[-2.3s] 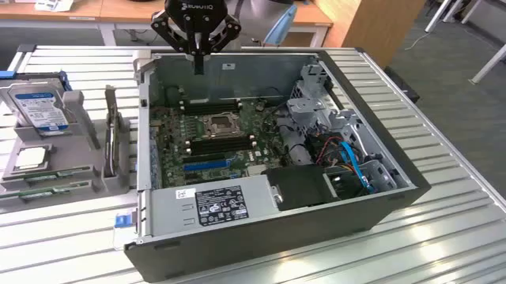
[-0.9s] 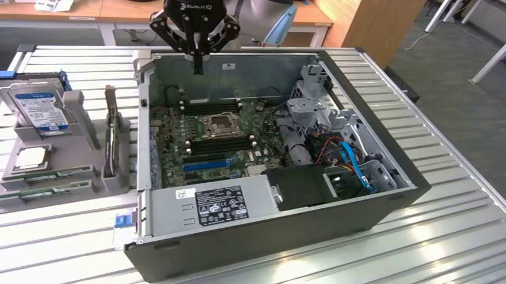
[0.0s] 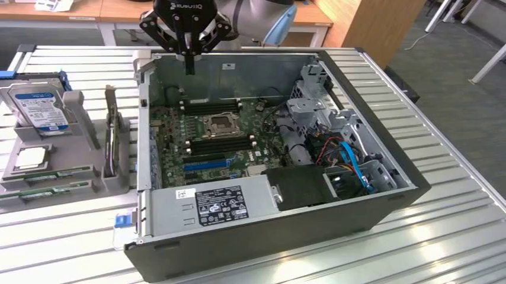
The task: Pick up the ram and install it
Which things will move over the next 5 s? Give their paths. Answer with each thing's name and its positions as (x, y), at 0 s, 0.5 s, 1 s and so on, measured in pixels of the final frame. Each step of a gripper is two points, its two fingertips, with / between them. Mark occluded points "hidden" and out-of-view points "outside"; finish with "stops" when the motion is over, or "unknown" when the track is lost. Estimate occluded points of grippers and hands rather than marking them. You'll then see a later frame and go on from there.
black Robotiq gripper: (187, 74)/(192, 74) (181, 74)/(186, 74) (175, 74)/(180, 74) (168, 75)/(173, 75) (160, 75)/(165, 75) (152, 75)/(157, 75) (144, 76)/(148, 76) (133, 76)/(138, 76) (123, 76)/(128, 76) (114, 77)/(119, 77) (100, 77)/(105, 77)

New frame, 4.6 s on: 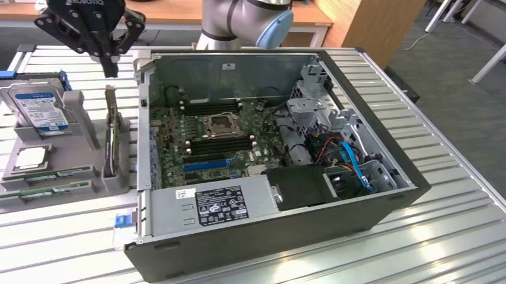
black Robotiq gripper: (109, 77)/(114, 77) (98, 77)/(103, 77) (89, 77)/(94, 77) (75, 78)/(81, 78) (63, 78)/(69, 78) (51, 79)/(56, 79) (39, 79)/(44, 79) (28, 79)/(34, 79) (18, 80)/(24, 80) (8, 80)/(14, 80) outside

